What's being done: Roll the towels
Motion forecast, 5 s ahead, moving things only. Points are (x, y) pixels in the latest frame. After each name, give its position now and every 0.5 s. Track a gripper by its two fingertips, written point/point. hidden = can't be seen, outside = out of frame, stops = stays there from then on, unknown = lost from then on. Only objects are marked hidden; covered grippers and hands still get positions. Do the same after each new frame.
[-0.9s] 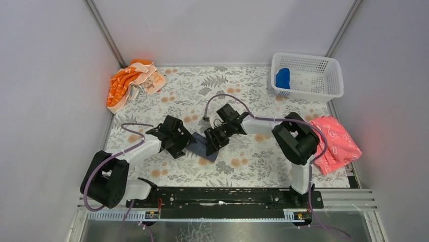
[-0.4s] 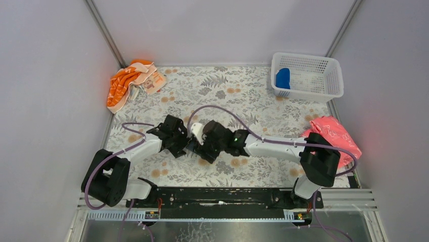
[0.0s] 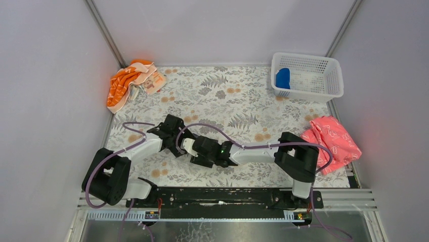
dark grey-blue towel: hidden hidden (198, 146) (198, 149) (198, 153) (199, 155) hidden hidden (206, 148) (227, 133) (270, 96)
robot's left gripper: (187, 152)/(197, 142) (181, 152)/(192, 140) (174, 155)/(185, 142) (181, 153)/(192, 140) (184, 151)/(190, 144) (187, 148)/(192, 143) (187, 148)/(193, 143) (189, 146)/(196, 141) (190, 143)/(200, 136) (166, 109)/(181, 98) (149, 116)/(166, 107)
robot's right gripper: (204, 161)/(209, 149) (204, 157)/(207, 149) (202, 155)/(204, 150) (199, 158)/(201, 156) (199, 158)/(203, 156) (200, 158)/(208, 146) (198, 164)/(204, 149) (201, 160)/(204, 150) (202, 157)/(206, 151) (220, 146)/(225, 143) (264, 93)/(271, 92)

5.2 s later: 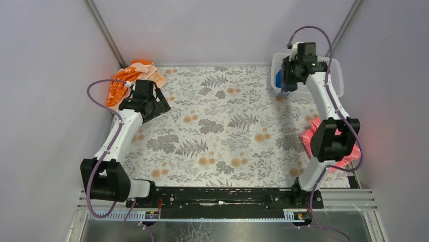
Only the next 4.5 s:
dark grey-blue towel: (286, 83) (301, 80) (295, 80) stops
robot's left gripper: (148, 118)/(165, 109) (144, 119)/(161, 110) (143, 120)/(159, 111) (142, 120)/(159, 111) (142, 120)/(159, 111) (142, 120)/(159, 111) (142, 113)/(160, 103) (133, 112)/(151, 101) (133, 118)/(151, 107) (134, 117)/(152, 106)
robot's right gripper: (284, 80)/(292, 79) (299, 85)/(306, 84) (290, 88)/(296, 88) (288, 88)/(294, 89) (287, 88)/(296, 89) (289, 84)/(303, 86) (296, 70)/(313, 76) (288, 98)/(308, 99) (291, 108)/(312, 111) (291, 108)/(312, 112)

